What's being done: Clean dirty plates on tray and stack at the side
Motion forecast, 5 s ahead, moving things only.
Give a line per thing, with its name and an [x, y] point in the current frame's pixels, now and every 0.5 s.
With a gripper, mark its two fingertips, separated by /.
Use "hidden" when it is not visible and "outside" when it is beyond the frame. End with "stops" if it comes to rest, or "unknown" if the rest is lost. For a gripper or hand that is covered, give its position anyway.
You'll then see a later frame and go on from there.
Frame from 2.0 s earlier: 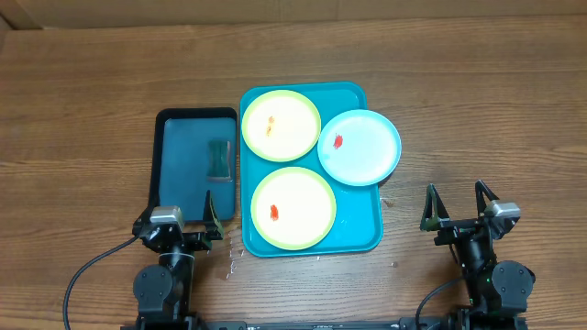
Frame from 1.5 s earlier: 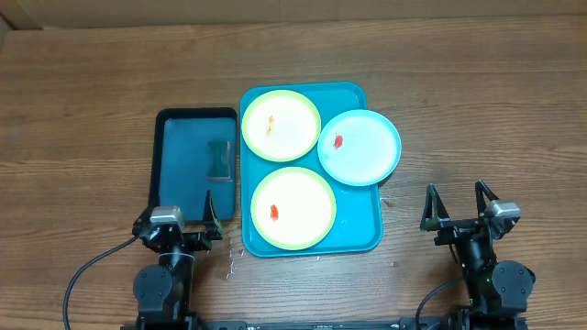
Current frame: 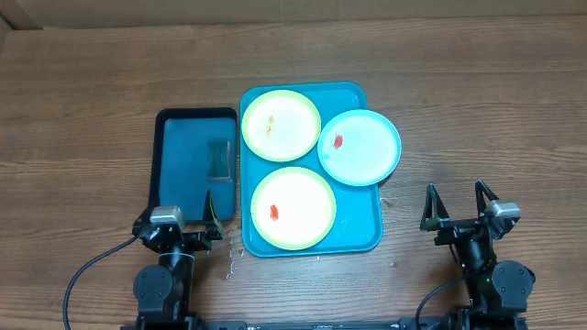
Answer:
robot's left gripper: [159, 196]/[207, 192] [158, 196]/[207, 192] [159, 196]/[207, 192] [158, 196]/[207, 192] [158, 196]/[207, 192] [152, 190]/[204, 189] [116, 173]/[181, 174] [133, 143]/[196, 150] [163, 136]/[217, 141] [192, 135]/[201, 135] [151, 173]/[195, 162]
robot's right gripper: [430, 186]/[476, 182] [430, 186]/[476, 182] [430, 186]/[476, 182] [429, 186]/[475, 182] [426, 187]/[472, 181] [427, 186]/[473, 179] [439, 167]/[489, 160] [442, 140]/[491, 143] [439, 107]/[485, 115] [449, 110]/[458, 111] [375, 152]/[398, 153]

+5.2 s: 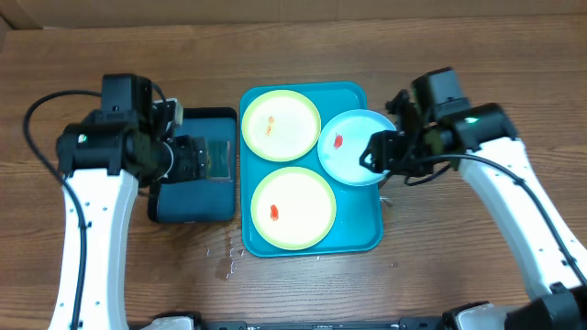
robot's left gripper: [168, 170]/[208, 163] [182, 167]/[209, 163] [183, 172]/[207, 166] [149, 176]/[201, 160] [171, 168]/[177, 166] [163, 173]/[189, 167] [179, 167]/[201, 163] [183, 166]/[205, 162] stops
robot's right gripper: [360, 164]/[382, 166] [335, 190]/[356, 190] [326, 194]/[356, 197] [322, 189]/[356, 196] [325, 196]/[342, 199] [327, 196]/[345, 200] [335, 200]/[349, 206] [334, 200]/[341, 203] [328, 197]/[347, 205] [327, 197]/[345, 200] [327, 198]/[340, 200]

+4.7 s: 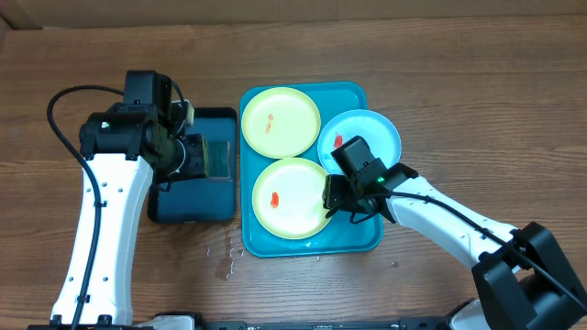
yellow plate with red smear: [293, 198] [293, 198] [293, 198] [296, 200] [299, 202] [304, 205] [307, 207] [307, 207] [307, 207] [300, 207] [292, 202]
robot's right gripper: [325, 198]/[346, 200] [329, 197]/[337, 198] [331, 198]/[334, 198] [332, 199]/[340, 201] [327, 192]/[342, 195] [332, 200]/[344, 203] [328, 197]/[341, 201] [341, 202]/[357, 205] [338, 205]/[353, 209] [334, 203]/[341, 205] [334, 206]/[334, 206]

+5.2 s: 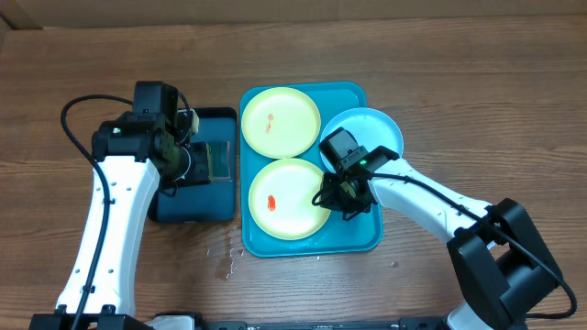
robot's left gripper: [187, 176]/[210, 173] [195, 169]/[213, 166] [209, 163]/[222, 160] [212, 168]/[222, 166] [210, 165]/[224, 163] [212, 163]/[220, 162] [210, 163]/[221, 161] [207, 162]/[225, 160] [208, 162]/[224, 160] [216, 167]/[216, 166] [210, 165]/[210, 165]

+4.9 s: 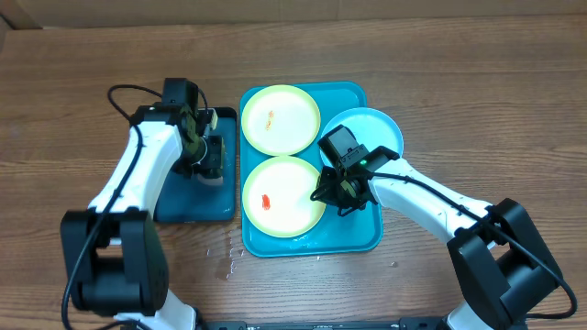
green sponge: [212, 162] [205, 155] [204, 153] [210, 157] [210, 158] [211, 158] [214, 158] [202, 147] [238, 165] [257, 175] [262, 176]
robot's left gripper: [211, 166]/[211, 166] [203, 157]/[203, 156] [201, 156]/[202, 156] [197, 158]/[197, 158] [197, 159]/[197, 159] [201, 158]/[201, 158] [206, 158]/[206, 158] [198, 149]/[198, 149] [234, 164]/[234, 164] [261, 179]/[262, 179] [257, 177]/[258, 177]

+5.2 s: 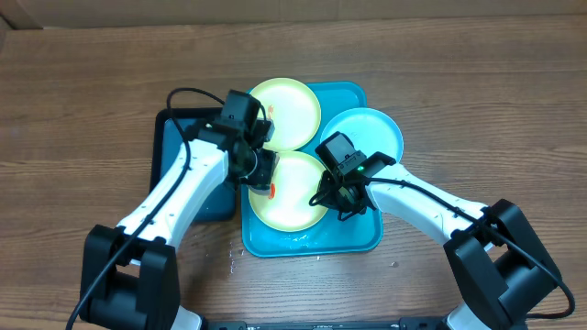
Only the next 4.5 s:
green sponge: [262, 174] [268, 184] [274, 192] [279, 187] [282, 174] [287, 175] [293, 176] [289, 179] [275, 186] [285, 195]
robot's left gripper: [261, 175]/[262, 175] [263, 185]/[263, 185] [269, 193]/[269, 193] [287, 208]/[287, 208] [280, 177]/[280, 178] [272, 196]/[272, 196] [296, 207]/[296, 207] [287, 175]/[287, 175] [265, 190]/[266, 190] [288, 198]/[288, 198]

